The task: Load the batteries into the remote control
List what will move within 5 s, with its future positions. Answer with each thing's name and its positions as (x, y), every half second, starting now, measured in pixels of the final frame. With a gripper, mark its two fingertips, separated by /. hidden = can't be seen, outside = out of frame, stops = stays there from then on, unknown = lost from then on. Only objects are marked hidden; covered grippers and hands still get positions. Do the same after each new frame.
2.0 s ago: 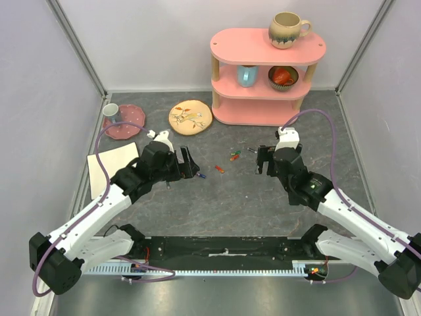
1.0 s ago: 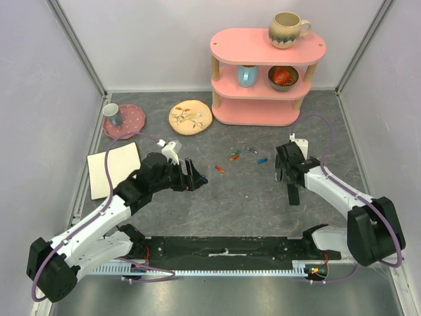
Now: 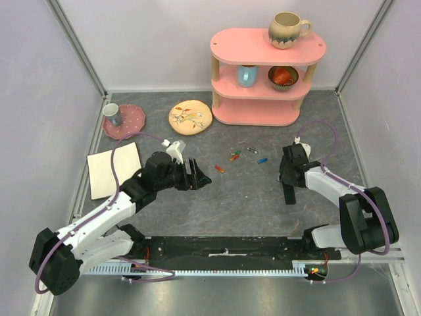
black remote control: (288, 184) (284, 187) (255, 188) (238, 190) (237, 190) (237, 190) (237, 190) (237, 190) (237, 190) (234, 189) (220, 185)
black battery cover: (289, 197) (285, 201) (257, 202) (240, 204) (239, 205) (239, 205) (239, 205) (239, 205) (239, 205) (236, 204) (223, 200)
robot's left gripper: (197, 180)/(210, 180) (196, 181)/(210, 181) (185, 175)/(199, 173) (176, 179)/(191, 175) (175, 183)/(193, 178) (214, 181)/(233, 180) (223, 185)/(241, 184) (229, 185)/(245, 185) (232, 186)/(240, 185) (232, 185)/(240, 185) (220, 180)/(228, 179)
robot's right gripper: (281, 180)/(293, 183) (280, 182)/(289, 185) (248, 184)/(257, 184) (234, 186)/(243, 187) (232, 182)/(248, 184) (259, 175)/(279, 176) (265, 180)/(286, 180) (266, 181)/(286, 181) (266, 181)/(287, 181) (267, 181)/(288, 182) (257, 176)/(278, 175)

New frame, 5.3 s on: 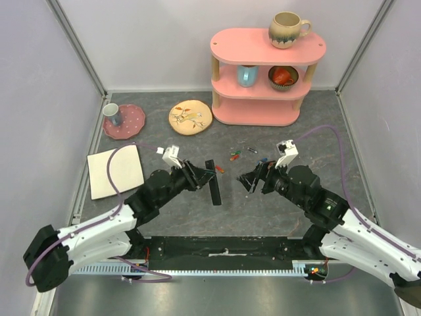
black remote control: (213, 182) (211, 178) (211, 174) (212, 175) (216, 169) (218, 171) (217, 171) (216, 172) (214, 173) (208, 173) (200, 171)
black battery cover: (216, 197) (215, 194) (216, 191) (217, 192) (223, 185) hidden hidden hidden (218, 189) (216, 186) (213, 182)
robot's left gripper: (209, 172)/(214, 171) (206, 163)/(208, 165) (207, 162)/(209, 164) (207, 161)/(209, 163) (196, 155)/(204, 156) (202, 166)/(218, 164) (206, 168)/(218, 166) (211, 165)/(219, 163) (219, 162)/(220, 162) (200, 163)/(201, 163) (195, 158)/(196, 158)
robot's right gripper: (237, 176)/(254, 173) (213, 184)/(222, 178) (210, 187)/(214, 180) (211, 189)/(212, 186) (216, 180)/(221, 174) (220, 184)/(228, 178) (218, 182)/(227, 176) (218, 183)/(226, 177) (217, 183)/(226, 178) (220, 180)/(242, 171) (212, 181)/(226, 179)

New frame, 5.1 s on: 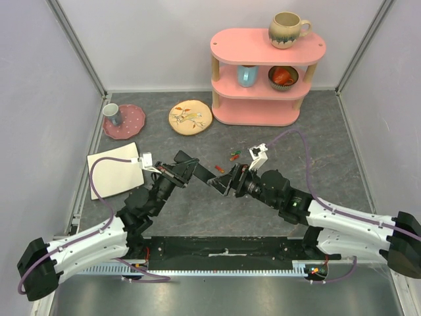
black remote control: (199, 171) (199, 171) (199, 170) (197, 169) (196, 169) (198, 171) (205, 171) (207, 172) (206, 172) (201, 171) (194, 178)
black battery cover: (212, 181) (213, 181) (212, 181) (211, 180) (209, 180) (209, 183) (215, 186) (215, 188) (215, 188) hidden (252, 184)
robot's left gripper: (196, 158)/(197, 158) (197, 159)/(198, 159) (197, 158)/(198, 159) (196, 158)/(197, 158) (195, 158)/(196, 158) (200, 159)/(200, 159) (207, 161)/(207, 160) (209, 162)/(209, 162) (208, 161)/(209, 161) (206, 160)/(206, 159) (196, 167)/(196, 166)
robot's right gripper: (209, 180)/(222, 179) (203, 178)/(213, 178) (204, 176)/(211, 176) (205, 175)/(210, 176) (203, 176)/(213, 176) (207, 179)/(225, 170) (212, 191)/(230, 176) (210, 189)/(222, 178) (211, 188)/(219, 181) (217, 187)/(225, 180) (252, 184)/(260, 180)

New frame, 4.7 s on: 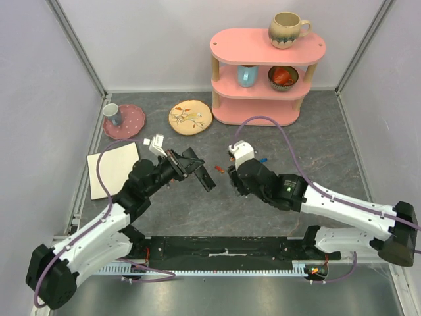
black remote control: (199, 170) (190, 185) (189, 187) (189, 189) stops
robot's left gripper: (202, 160)/(202, 160) (193, 176)/(194, 176) (192, 178)/(193, 178) (193, 180)/(193, 180) (196, 182)/(196, 182) (197, 183)/(197, 183) (195, 182)/(195, 183) stops
robot's right gripper: (233, 180)/(241, 175) (251, 186)/(260, 183) (242, 183)/(259, 179) (252, 165)/(272, 162) (259, 159)/(280, 161) (264, 158)/(279, 163) (262, 159)/(271, 164) (264, 156)/(271, 161) (264, 156)/(271, 160) (263, 159)/(269, 163) (265, 161)/(269, 163)

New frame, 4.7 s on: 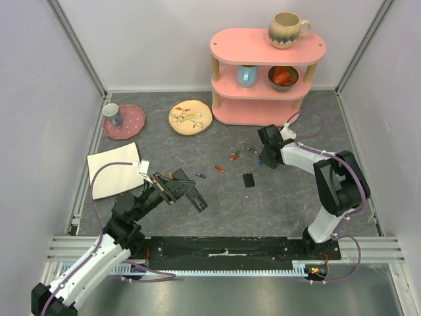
black remote control: (190, 190) (190, 191) (189, 192) (189, 192) (190, 192) (191, 192) (195, 190) (202, 184) (205, 180) stops
blue battery: (262, 161) (263, 162) (264, 163) (264, 162) (265, 162) (265, 163) (254, 167) (231, 179) hidden hidden hidden
robot's left gripper: (194, 181)/(194, 181) (193, 181)/(193, 182) (193, 183)/(193, 183) (194, 183)/(194, 183) (194, 183)/(194, 183) (194, 183)/(195, 183) (197, 182)/(197, 183) (206, 173)/(207, 173) (209, 170)/(209, 170) stops
robot's right gripper: (263, 160)/(269, 163) (265, 161)/(271, 163) (266, 159)/(271, 160) (266, 159)/(268, 160) (264, 159)/(269, 160) (266, 160)/(268, 161) (262, 164)/(262, 164) (230, 174)/(230, 174) (216, 186)/(216, 186) (211, 183)/(211, 183) (209, 183)/(209, 183)

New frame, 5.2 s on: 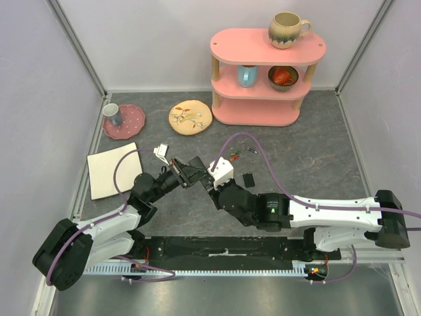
robot's right gripper: (210, 185)/(210, 185) (210, 186)/(210, 186) (211, 189)/(211, 189) (210, 191)/(210, 191) (209, 193)/(210, 192) (209, 191)/(210, 191) (208, 190)/(210, 189) (211, 187)/(211, 187) (216, 177)/(216, 177) (215, 175)/(215, 175) (212, 178)/(212, 178)

